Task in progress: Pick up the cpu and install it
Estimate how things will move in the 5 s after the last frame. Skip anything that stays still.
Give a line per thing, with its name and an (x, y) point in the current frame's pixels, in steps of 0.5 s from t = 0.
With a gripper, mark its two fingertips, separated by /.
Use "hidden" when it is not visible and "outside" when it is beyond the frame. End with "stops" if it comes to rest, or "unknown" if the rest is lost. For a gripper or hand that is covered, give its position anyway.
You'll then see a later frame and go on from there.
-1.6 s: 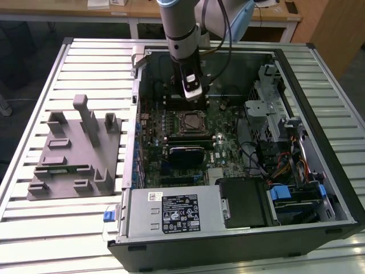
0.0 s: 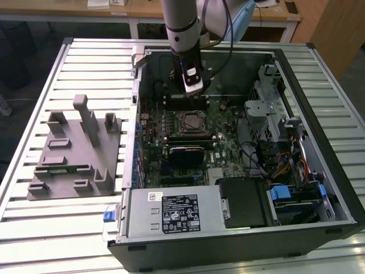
gripper: (187, 120)/(187, 120) (186, 123)/(185, 123) (184, 126)/(184, 126) (182, 129)/(182, 129) (182, 129)/(182, 129) (183, 129)/(183, 129) (186, 129)/(186, 129) (187, 130)/(187, 130) stops

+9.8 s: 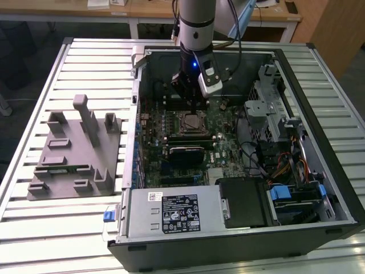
gripper: (187, 127)/(187, 127) (187, 127)/(187, 127) (187, 128)/(187, 128) (187, 129)/(187, 129) (187, 130)/(187, 130) (188, 132)/(187, 132) (188, 133)/(188, 133) (188, 134)/(188, 134) (188, 135)/(188, 135) (188, 135)/(187, 135) (187, 138)/(187, 138)

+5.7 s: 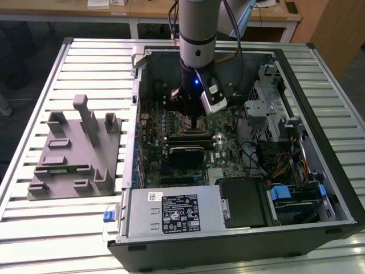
gripper: (187, 139)/(187, 139) (185, 140)/(185, 140) (185, 140)/(184, 140) (183, 140)/(183, 140) (182, 141)/(182, 141) (181, 142)/(181, 142) (180, 143)/(179, 143) stops

